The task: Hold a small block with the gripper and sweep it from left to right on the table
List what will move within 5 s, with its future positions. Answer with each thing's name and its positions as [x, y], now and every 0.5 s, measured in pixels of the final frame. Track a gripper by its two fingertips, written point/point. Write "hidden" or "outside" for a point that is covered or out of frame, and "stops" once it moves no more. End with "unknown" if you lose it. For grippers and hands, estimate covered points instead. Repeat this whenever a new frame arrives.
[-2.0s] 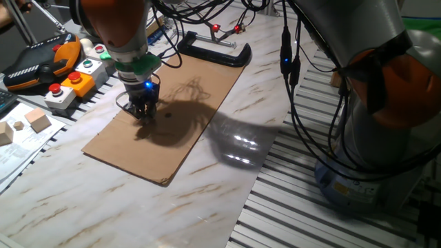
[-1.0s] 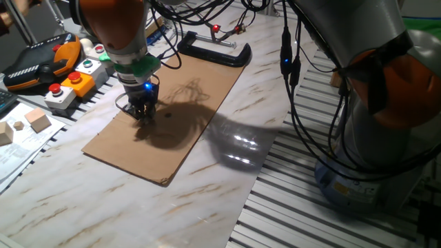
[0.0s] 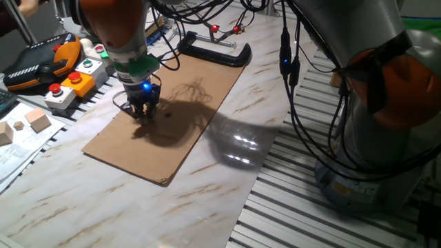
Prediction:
small wooden block: [145, 121] [144, 122] [142, 122] [141, 123] [139, 125] [137, 126] [134, 128] [132, 130] [130, 132] [127, 134] [126, 136]
gripper: [146, 121]/[150, 117] [146, 121]/[150, 117] [144, 122]/[148, 119] [141, 124]/[146, 120] [140, 125]/[144, 122] [137, 126]/[142, 123] [135, 128]/[139, 125] [133, 130]/[137, 126] [130, 132]/[135, 129] [128, 134]/[133, 131] [126, 135]/[131, 132]

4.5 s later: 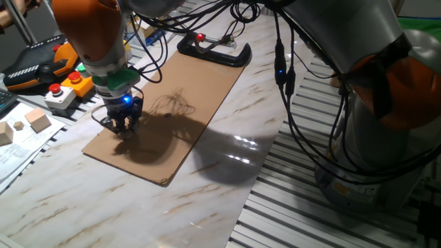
small wooden block: [127, 134] [126, 136] [125, 137] [123, 140] [121, 143] stops
gripper: [128, 134]/[132, 131] [126, 135]/[131, 132] [125, 138]/[130, 134] [122, 142]/[127, 138] [120, 143]/[125, 140] [119, 145]/[125, 141] [119, 145]/[124, 141] [118, 146]/[124, 141] [111, 145]/[127, 134] [115, 130]/[127, 121] [124, 117]/[132, 110]

